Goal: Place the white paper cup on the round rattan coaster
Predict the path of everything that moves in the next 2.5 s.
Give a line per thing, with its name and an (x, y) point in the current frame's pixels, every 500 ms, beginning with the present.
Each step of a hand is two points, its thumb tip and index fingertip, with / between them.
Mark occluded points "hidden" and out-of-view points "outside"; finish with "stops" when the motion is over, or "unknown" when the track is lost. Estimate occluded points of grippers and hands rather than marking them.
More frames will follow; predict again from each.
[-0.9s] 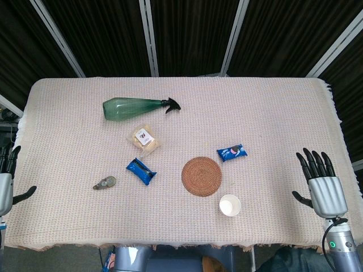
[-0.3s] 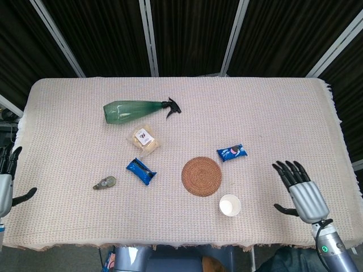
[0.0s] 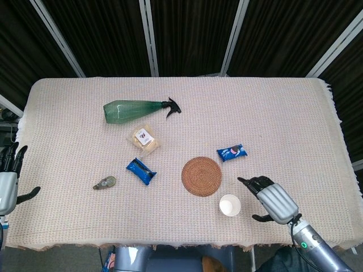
white paper cup: (230, 205) (230, 205) (225, 203) (216, 184) (209, 172) (206, 172)
right robot hand: (253, 216)/(238, 178) (236, 220)/(217, 186) (226, 214)/(214, 189) (216, 194)/(206, 170) (209, 184)/(199, 156) (208, 185)/(195, 152)

